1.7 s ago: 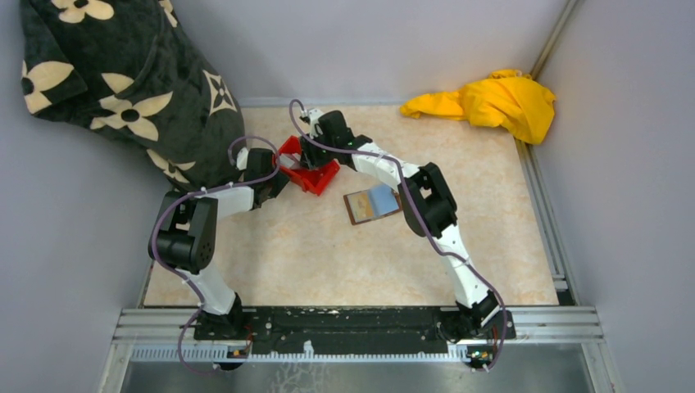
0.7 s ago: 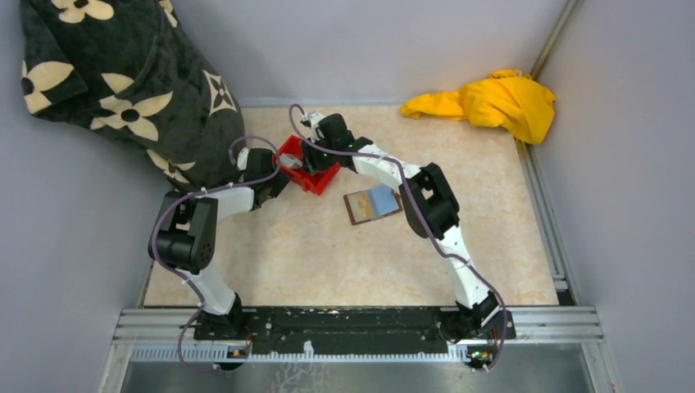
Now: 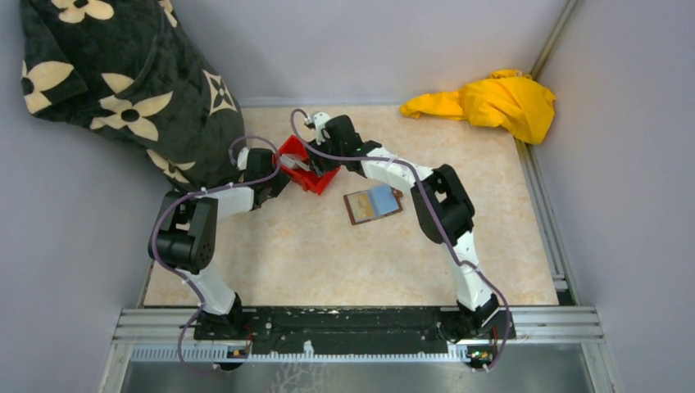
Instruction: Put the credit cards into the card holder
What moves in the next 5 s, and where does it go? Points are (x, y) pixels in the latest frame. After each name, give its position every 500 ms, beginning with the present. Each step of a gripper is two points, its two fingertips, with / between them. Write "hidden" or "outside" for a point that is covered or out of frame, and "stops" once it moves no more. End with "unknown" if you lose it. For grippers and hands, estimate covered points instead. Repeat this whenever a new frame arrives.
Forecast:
robot's left gripper: (284, 183)/(289, 176) (284, 183)/(289, 177) (284, 183)/(289, 177) (284, 183)/(289, 177) (284, 184)/(289, 177) (284, 185)/(289, 178) (284, 189)/(289, 182) (281, 190)/(286, 183) (277, 187)/(282, 180) (286, 182)/(291, 175) (304, 183)/(309, 175)
robot's right gripper: (311, 169)/(322, 161) (316, 173)/(326, 165) (317, 172)/(325, 165) (322, 172)/(326, 168) (324, 170)/(327, 167) (318, 165)/(321, 162) (317, 163)/(317, 163) (318, 159)/(318, 159) (318, 150)/(318, 150) (333, 172)/(333, 172) (329, 194)/(329, 194)

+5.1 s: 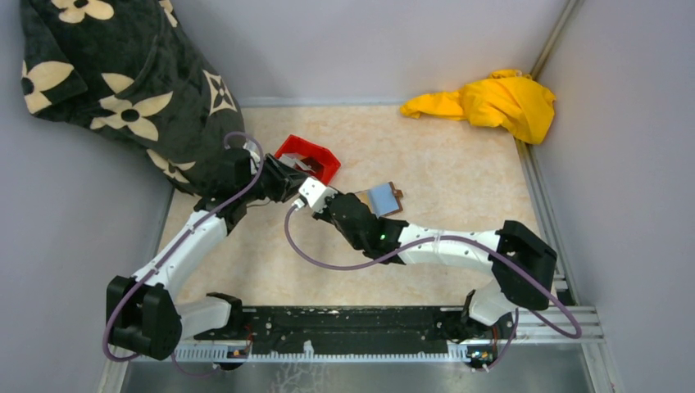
gold credit card: hidden (312, 185) (310, 181) (309, 177) (304, 172) (289, 172) (285, 174) (285, 177) (285, 177) (283, 177) (278, 176)
robot's left gripper: (306, 184)/(311, 176) (310, 187)/(315, 178) (314, 183)/(316, 178) (317, 182)/(317, 182) (304, 176)/(304, 176) (282, 171)/(282, 171) (277, 176)/(277, 176) stops
robot's right gripper: (329, 192)/(329, 192) (324, 192)/(324, 192) (321, 194)/(321, 194) (324, 193)/(326, 191) (325, 190)/(333, 182) (322, 151)/(322, 151) (321, 171)/(321, 171) (320, 174)/(320, 174) stops

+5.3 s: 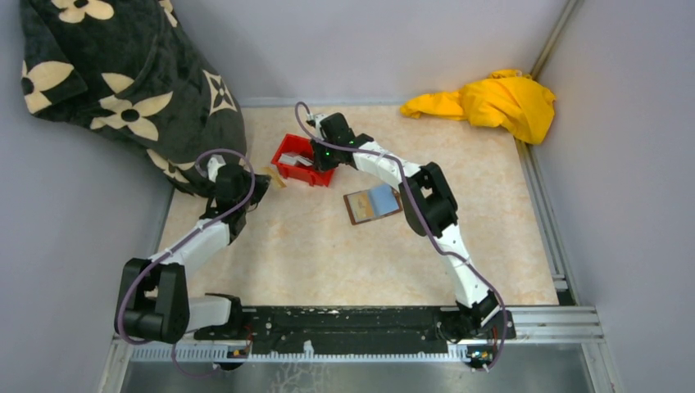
gold credit card: (275, 176) (263, 174) (261, 161) (265, 151) (268, 143) hidden hidden hidden hidden hidden (285, 144)
robot's left gripper: (267, 176)/(267, 176) (254, 169)/(254, 169) (254, 150)/(254, 150) (266, 148)/(266, 148) (272, 149)/(272, 149) (277, 148)/(277, 148) (279, 149)/(279, 149) stops

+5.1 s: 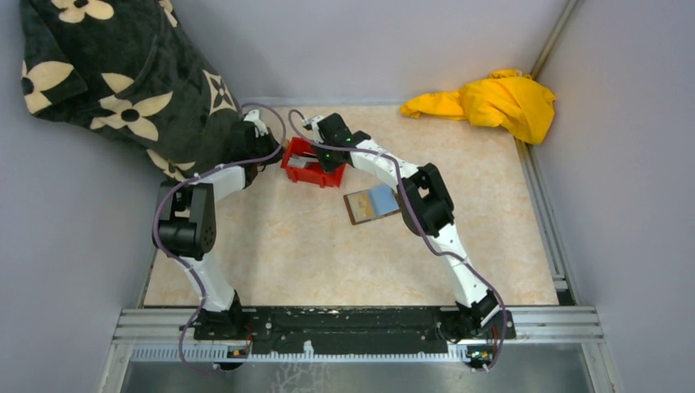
red plastic bin: (315, 162) (320, 165) (325, 168) (329, 169) (330, 168) (331, 167) (333, 165) (335, 165) stops
gold credit card: (285, 144) (289, 147) (294, 150) (299, 150) (299, 150) (300, 150) (301, 150) (303, 150) stops
grey stack of cards: (299, 162) (304, 164) (309, 166) (313, 167) (314, 167) (316, 166) (317, 165) (318, 165) stops
robot's left gripper: (285, 149)/(285, 149) (297, 152)/(297, 152) (299, 154)/(299, 154) (301, 155)/(301, 155) (302, 155)/(302, 155) (304, 154)/(304, 154) (305, 155)/(305, 155) stops
robot's right gripper: (322, 170)/(322, 170) (327, 174)/(327, 174) (335, 178)/(335, 178) (338, 169)/(338, 169) (338, 170)/(338, 170) (338, 174)/(338, 174) (334, 170)/(334, 170) (336, 171)/(336, 171) (343, 173)/(343, 173) (343, 165)/(343, 165) (339, 166)/(339, 166)

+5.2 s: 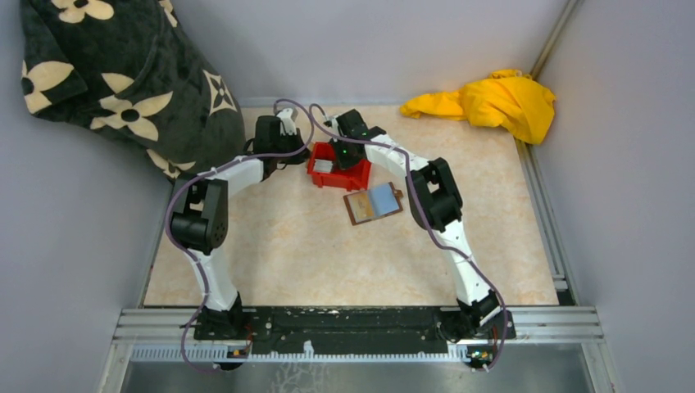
gold credit card: (309, 150) (304, 150) (300, 147) (318, 167) (347, 209) (357, 209) (362, 209) (367, 209) (363, 213) (359, 217) (357, 220)
open brown card holder with blue pocket: (374, 203) (374, 203) (374, 203) (374, 203) (374, 203) (374, 203) (373, 204) (372, 208) (370, 213) (368, 217) (365, 221)
robot's left gripper: (312, 154)/(312, 154) (311, 153)/(311, 153) (288, 138)/(288, 138) (327, 173)/(327, 173) (345, 204)/(345, 204) (354, 207)/(354, 207) (359, 206)/(359, 206) (363, 205)/(363, 205) (355, 208)/(355, 208) (356, 210)/(356, 210) (355, 218)/(355, 218)
robot's right gripper: (339, 169)/(339, 169) (341, 168)/(341, 168) (347, 160)/(347, 160) (372, 164)/(374, 164) (389, 188)/(391, 188) (383, 185)/(385, 184) (379, 184)/(382, 184) (378, 189)/(380, 189) (376, 194)/(378, 193) (370, 198)/(371, 197) (373, 202)/(375, 202)

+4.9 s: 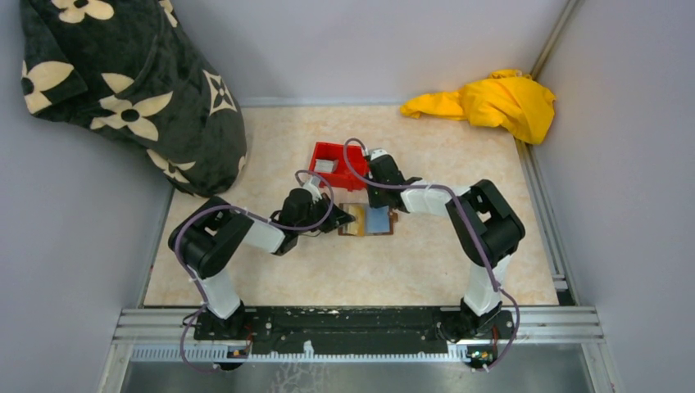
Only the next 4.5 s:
gold credit card: (356, 219) (361, 220) (363, 220) (364, 220) (365, 220) (367, 219) (367, 222) (370, 224) stops
robot's left gripper: (354, 217)/(354, 217) (358, 216)/(358, 216) (359, 216)/(359, 216) (361, 216)/(361, 216) (363, 216)/(363, 216) (365, 216)/(365, 216) (366, 219)/(366, 219) (368, 220)/(368, 220) (367, 219)/(367, 219) (373, 222)/(373, 222)
robot's right gripper: (370, 200)/(372, 200) (384, 197)/(388, 196) (392, 204)/(397, 203) (392, 213)/(397, 213) stops

